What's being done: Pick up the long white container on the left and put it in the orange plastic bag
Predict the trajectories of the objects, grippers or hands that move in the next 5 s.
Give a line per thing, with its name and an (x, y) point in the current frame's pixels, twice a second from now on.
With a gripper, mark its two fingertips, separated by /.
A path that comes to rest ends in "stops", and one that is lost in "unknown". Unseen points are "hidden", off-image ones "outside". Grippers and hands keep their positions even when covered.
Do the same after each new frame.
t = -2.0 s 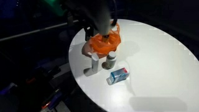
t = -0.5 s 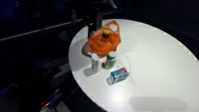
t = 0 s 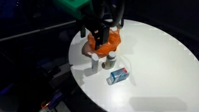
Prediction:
long white container: (95, 63) (95, 63) (95, 63) (95, 63) (95, 63) (95, 63) (95, 63) (95, 63) (97, 57) (103, 42) (106, 24)
gripper: (96, 50)/(83, 38) (97, 59)/(85, 48) (99, 62)/(86, 52) (103, 61)/(90, 52) (99, 62)/(89, 52) (96, 63)/(88, 52) (95, 63)/(89, 51) (95, 63)/(91, 55) (98, 59)/(94, 52) (105, 41)/(100, 35) (108, 20)/(102, 15)

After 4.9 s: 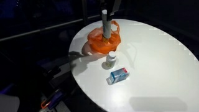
long white container: (106, 24) (101, 23) (101, 29) (101, 35) stops
gripper: (109, 22)/(103, 17) (103, 19)/(97, 16) (103, 29)/(98, 25) (104, 32)/(99, 29) (104, 30)/(99, 26) (105, 29)/(100, 26) (105, 31)/(100, 28) (106, 32)/(98, 27) (106, 30)/(96, 24) (104, 24)/(92, 17) (103, 18)/(91, 10)

